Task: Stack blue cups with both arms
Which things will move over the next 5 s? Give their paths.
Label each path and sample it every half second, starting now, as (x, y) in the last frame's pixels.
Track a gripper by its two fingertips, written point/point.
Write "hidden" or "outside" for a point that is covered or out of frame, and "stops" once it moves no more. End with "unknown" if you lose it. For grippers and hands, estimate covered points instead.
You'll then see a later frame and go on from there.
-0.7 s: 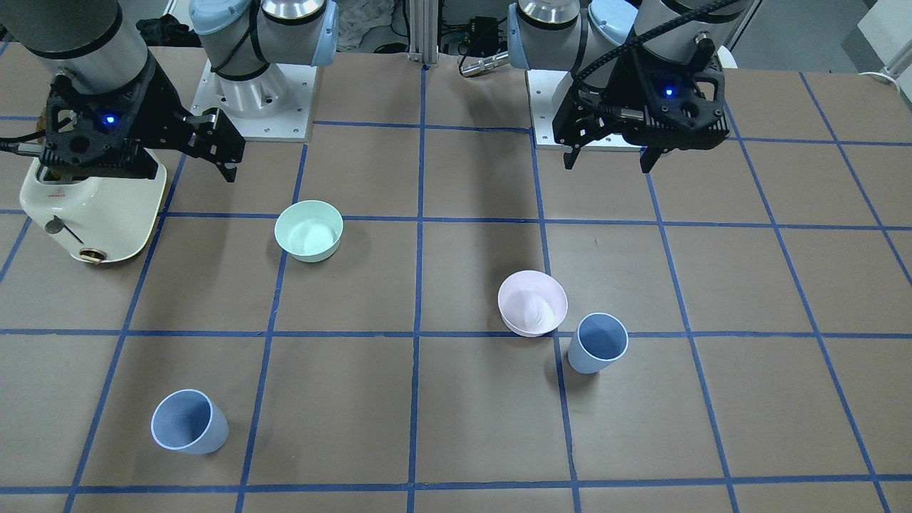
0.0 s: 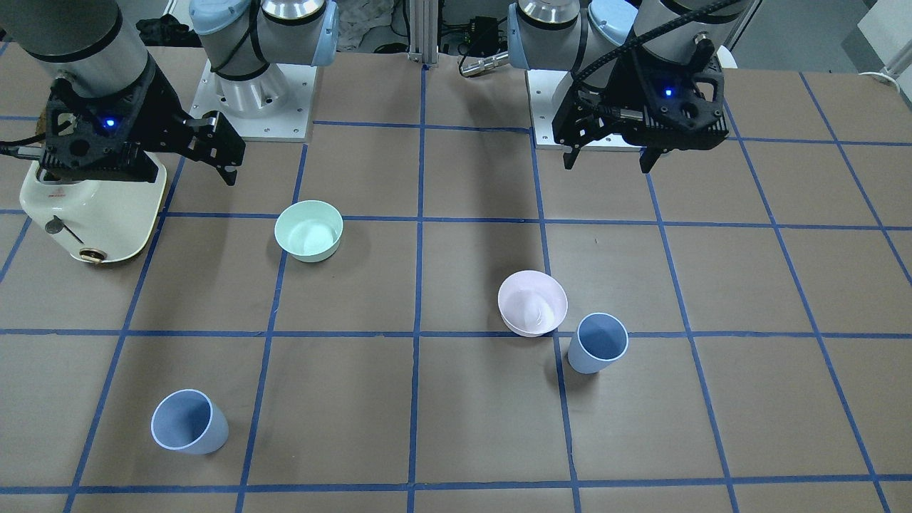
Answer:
blue cup: (190, 422) (190, 422) (190, 422) (190, 422) (190, 422) (190, 422) (188, 419) (182, 410) (176, 400) (193, 384) (241, 361)
blue cup: (597, 343) (597, 343) (597, 343) (597, 343) (597, 343) (596, 351) (578, 359) (516, 362) (454, 365) (417, 366) (412, 366)
robot's left gripper: (638, 170)/(568, 167) (639, 170)/(569, 167) (628, 228)/(563, 225) (613, 302)/(556, 303) (599, 328)/(553, 329) (583, 337)/(564, 337) (580, 361)/(578, 361) (515, 378)/(512, 378) (407, 361)/(404, 361) (400, 360)/(389, 359) (464, 335)/(405, 332)
robot's right gripper: (232, 181)/(160, 179) (225, 192)/(152, 190) (212, 243)/(138, 241) (154, 346)/(80, 343) (171, 411)/(105, 409) (191, 417)/(130, 415) (182, 414)/(159, 414) (160, 408)/(157, 408) (148, 395)/(145, 395) (148, 395)/(145, 395) (148, 384)/(144, 384)

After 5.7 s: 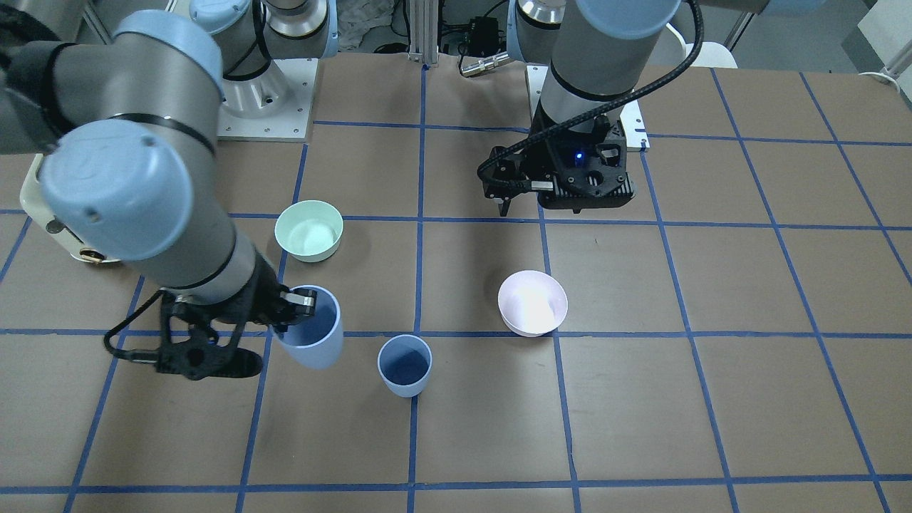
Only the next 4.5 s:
blue cup: (309, 326) (350, 333) (392, 339) (403, 341) (403, 342) (404, 345) (404, 352) stops
robot's left gripper: (569, 212)/(503, 214) (607, 216)/(540, 212) (621, 197)/(555, 193) (625, 195)/(559, 192) stops
robot's right gripper: (281, 325)/(278, 325) (368, 314)/(365, 313) (376, 336)/(373, 335) (378, 336)/(375, 335) (379, 336)/(376, 335) (383, 338)/(370, 337) (386, 344)/(329, 336) (294, 308)/(224, 301) (232, 219)/(162, 214) (228, 193)/(158, 186)

